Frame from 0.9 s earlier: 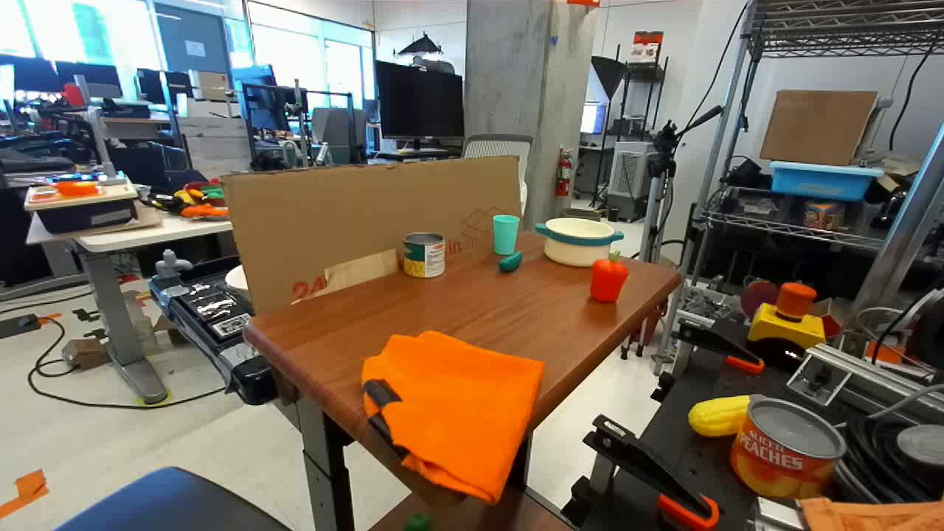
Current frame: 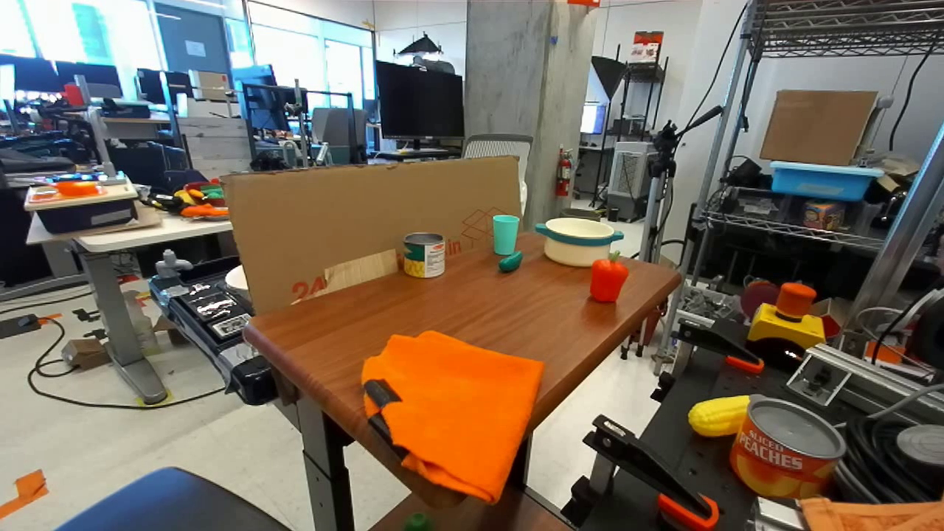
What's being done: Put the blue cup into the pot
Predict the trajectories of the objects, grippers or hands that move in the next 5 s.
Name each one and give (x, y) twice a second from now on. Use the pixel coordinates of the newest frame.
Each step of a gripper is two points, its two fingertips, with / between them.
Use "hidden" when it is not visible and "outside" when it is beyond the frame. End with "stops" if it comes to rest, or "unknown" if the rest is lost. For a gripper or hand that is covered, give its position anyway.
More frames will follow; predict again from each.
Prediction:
teal plastic cup: (506, 235) (506, 235) (506, 235) (506, 235) (506, 235) (506, 235) (506, 235) (502, 232) (485, 217) (485, 171) (538, 134)
gripper: outside (583, 8)/outside (537, 64)/(490, 34) (528, 119)/(486, 103) (537, 175)/(498, 170) (528, 199)/(490, 198) (521, 210)/(482, 211) (516, 219)/(478, 220) (501, 222)/(481, 222) (469, 149)/(452, 145) (550, 120)/(533, 116)

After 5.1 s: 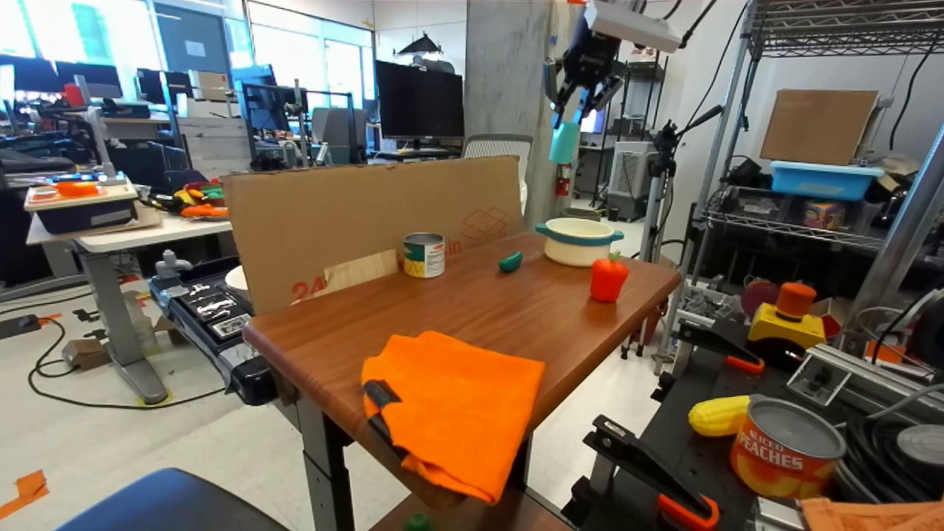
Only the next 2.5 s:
teal plastic cup: (565, 143) (594, 188) (592, 220) (587, 231) stops
gripper: (573, 133)/(557, 130) (601, 180)/(584, 178) (597, 210)/(581, 209) (591, 223)/(575, 222) (591, 227)/(570, 226) (574, 184)/(531, 179)

